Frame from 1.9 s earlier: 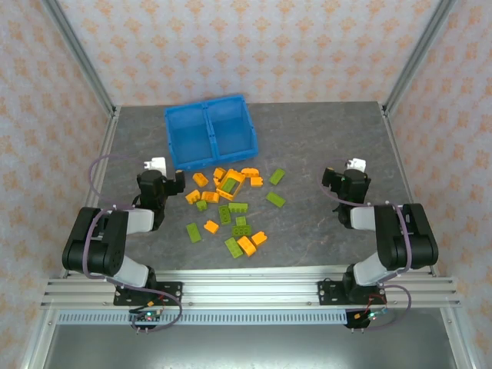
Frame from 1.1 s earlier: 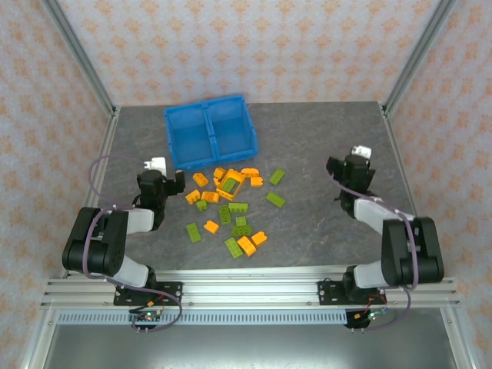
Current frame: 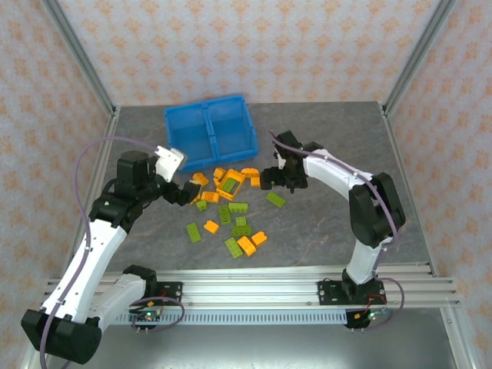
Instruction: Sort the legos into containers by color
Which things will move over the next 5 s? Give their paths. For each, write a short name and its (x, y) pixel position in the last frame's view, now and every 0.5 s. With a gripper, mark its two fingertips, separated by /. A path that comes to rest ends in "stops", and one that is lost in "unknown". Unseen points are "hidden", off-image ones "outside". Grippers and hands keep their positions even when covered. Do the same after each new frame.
long green brick: (275, 199) (275, 199) (275, 199) (247, 138) (234, 121) (230, 132) (226, 144) stops
robot's left gripper: (173, 165)/(198, 182) (183, 175)/(203, 194) (182, 173)/(203, 192) (174, 165)/(199, 182) (167, 163)/(193, 178) (166, 164)/(193, 177) (166, 164)/(193, 177) (174, 165)/(199, 182) (177, 167)/(200, 184) (177, 167)/(201, 184) (180, 168)/(203, 186)
robot's right gripper: (266, 187)/(291, 185) (273, 205)/(288, 200) (276, 201)/(283, 199) (249, 132)/(256, 132) (226, 134)/(232, 135) (223, 135)/(235, 137) (236, 130)/(249, 130) (259, 186)/(275, 182) (261, 173)/(284, 175) (271, 173)/(286, 179) (281, 178)/(287, 180)

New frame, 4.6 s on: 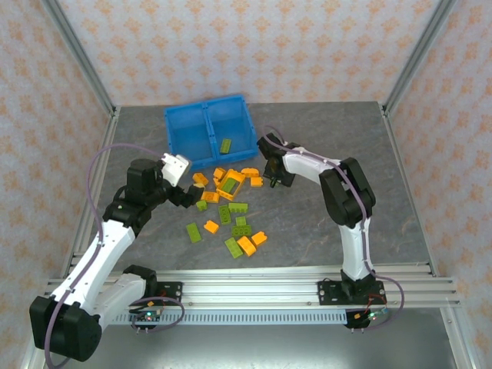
long green brick: (277, 176) hidden hidden hidden (235, 143) (241, 142) (244, 141) stops
orange brick: (193, 197) (193, 197) (193, 197) (193, 197) (193, 197) hidden hidden hidden hidden hidden (194, 137)
robot's left gripper: (177, 168)/(201, 184) (181, 168)/(203, 186) (176, 166)/(200, 183) (170, 165)/(196, 181) (161, 163)/(189, 165) (175, 190)/(196, 182) (180, 203)/(200, 193) (187, 197)/(197, 193) (175, 134)/(187, 129) (186, 132)/(196, 130) (182, 126)/(199, 121)
robot's right gripper: (273, 175)/(285, 180) (281, 172)/(287, 175) (251, 124)/(258, 125) (227, 130)/(233, 130) (224, 120)/(236, 122) (240, 124)/(263, 124) (243, 142)/(267, 142) (244, 142)/(268, 142) (246, 140)/(270, 141) (255, 142)/(279, 144) (257, 142)/(283, 144)

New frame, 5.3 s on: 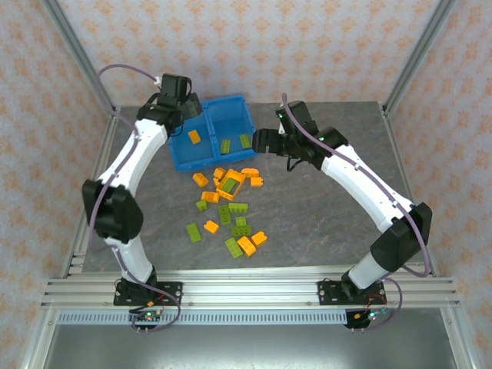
small green brick: (201, 205) (201, 205) (201, 205) hidden hidden hidden (240, 135) (238, 138) stops
robot's left gripper: (172, 111)/(192, 104) (184, 159)/(205, 156) (193, 197)/(213, 195) (197, 205)/(210, 204) (202, 176)/(211, 176) (232, 104)/(241, 104) (235, 122)/(247, 122) (211, 109)/(227, 109) (190, 176)/(205, 172) (193, 184)/(209, 178) (197, 183)/(205, 180)
robot's right gripper: (258, 142)/(283, 144) (256, 143)/(281, 145) (253, 147)/(278, 149) (254, 148)/(278, 150) (254, 147)/(279, 150) (264, 148)/(289, 151) (271, 147)/(297, 151) (270, 149)/(295, 153) (262, 153)/(287, 156) stops

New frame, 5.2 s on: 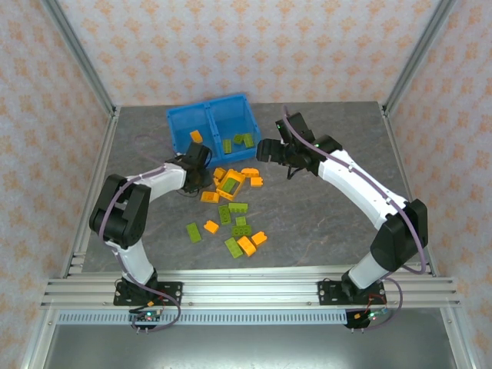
small orange brick: (257, 181) (257, 181) (257, 181) (257, 181) (257, 181) (257, 181) (257, 181) hidden hidden hidden (194, 159)
robot's left gripper: (197, 184)/(204, 181) (191, 138)/(198, 136) (196, 132)/(201, 130) (190, 133)/(203, 130) (187, 116)/(210, 115) (182, 142)/(211, 145) (182, 145)/(211, 149) (181, 146)/(210, 150) (144, 145)/(178, 141) (140, 162)/(172, 154) (153, 169)/(183, 163)
robot's right gripper: (263, 152)/(288, 155) (263, 152)/(288, 155) (266, 148)/(291, 152) (267, 149)/(292, 153) (260, 168)/(284, 170) (256, 185)/(274, 186) (254, 184)/(267, 184) (259, 183)/(268, 183) (217, 141)/(226, 141) (193, 154)/(204, 154) (186, 145)/(202, 146)

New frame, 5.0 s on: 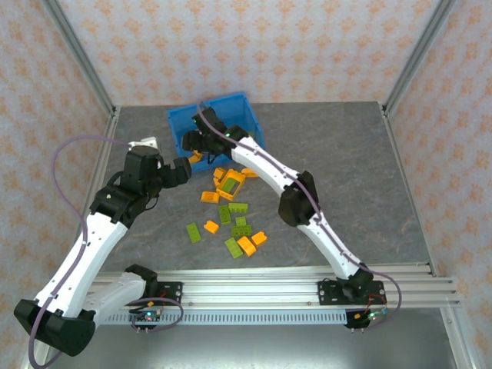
orange window frame piece: (231, 184) (231, 184) (231, 184) (233, 185) (236, 179) (230, 152) (209, 133) (192, 138) (189, 136) stops
robot's left gripper: (153, 169)/(183, 163) (191, 168)/(215, 169) (207, 187)/(227, 189) (194, 171)/(220, 171) (193, 168)/(220, 168) (193, 166)/(220, 165) (165, 164)/(195, 157) (148, 168)/(179, 160) (155, 170)/(186, 163) (202, 166)/(228, 165) (229, 179)/(251, 183)
robot's right gripper: (186, 144)/(202, 146) (225, 129)/(246, 130) (257, 167)/(276, 169) (238, 178)/(248, 180) (246, 176)/(246, 176) (247, 152)/(247, 152) (217, 120)/(217, 120) (198, 137)/(199, 137) (191, 120)/(202, 119) (256, 114)/(277, 114) (275, 149)/(304, 150)

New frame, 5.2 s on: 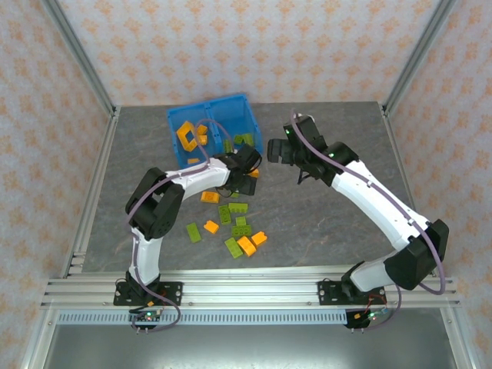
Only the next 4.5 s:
long green brick: (235, 188) (235, 188) hidden hidden hidden (230, 128) (230, 128) (230, 128) (230, 128) hidden
curved orange brick: (250, 172) (250, 172) (250, 172) (250, 172) (250, 172) (250, 172) (250, 172) hidden (238, 168) (200, 125)
robot's left gripper: (227, 184)/(248, 188) (233, 187)/(240, 188) (246, 129)/(254, 130) (238, 121)/(246, 122) (231, 114)/(247, 113) (194, 91)/(218, 91) (172, 144)/(203, 144) (174, 145)/(205, 145) (172, 145)/(204, 144) (145, 143)/(180, 139)
robot's right gripper: (276, 148)/(306, 149) (276, 149)/(307, 150) (276, 148)/(307, 150) (285, 146)/(317, 150) (287, 152)/(318, 156) (257, 174)/(282, 167) (249, 178)/(265, 168) (251, 180)/(256, 177) (247, 177)/(249, 176) (206, 139)/(208, 138)

